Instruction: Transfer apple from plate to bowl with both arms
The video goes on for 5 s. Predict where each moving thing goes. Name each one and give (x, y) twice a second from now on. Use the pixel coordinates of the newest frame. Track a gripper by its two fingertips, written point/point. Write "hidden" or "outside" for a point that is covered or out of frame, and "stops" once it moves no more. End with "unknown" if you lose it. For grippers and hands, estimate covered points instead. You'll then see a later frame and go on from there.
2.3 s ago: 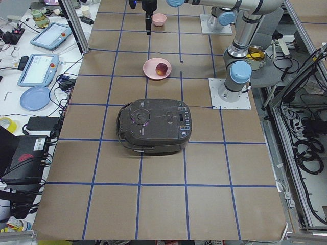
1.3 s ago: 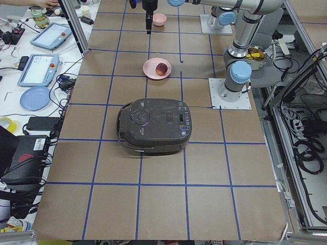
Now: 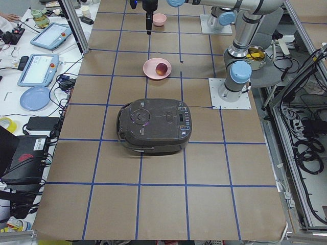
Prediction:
red apple: (161, 69) (161, 69) (161, 69) (161, 69) (161, 69) (161, 69) (161, 69) (161, 68) (161, 68) (160, 65) (156, 59)
pink bowl: (159, 19) (159, 19) hidden hidden hidden hidden (159, 19) hidden hidden hidden (160, 37)
left gripper: (149, 35)/(149, 31) (149, 35)/(149, 31) (151, 42)/(151, 37) (154, 52)/(154, 47) (157, 63)/(157, 57) (158, 67)/(158, 62) (158, 71)/(158, 65) (159, 71)/(159, 66) (159, 71)/(159, 66) (157, 68)/(157, 63) (154, 62)/(154, 57)
right gripper: outside outside outside outside outside outside (160, 18)/(160, 15) (159, 20)/(158, 17) (157, 21)/(157, 19) (157, 26)/(157, 24) (158, 32)/(158, 30)

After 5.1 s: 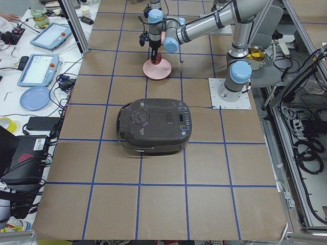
red apple: (156, 58) (155, 49) (153, 39) (154, 32) (157, 31) (158, 34) stops
left gripper: (154, 62)/(154, 57) (153, 52)/(153, 47) (153, 43)/(153, 38) (154, 35)/(154, 31) (156, 34)/(156, 30) (157, 37)/(157, 32) (157, 39)/(157, 35) (154, 41)/(154, 36) (151, 43)/(151, 38) (149, 43)/(149, 39) (147, 44)/(148, 39)

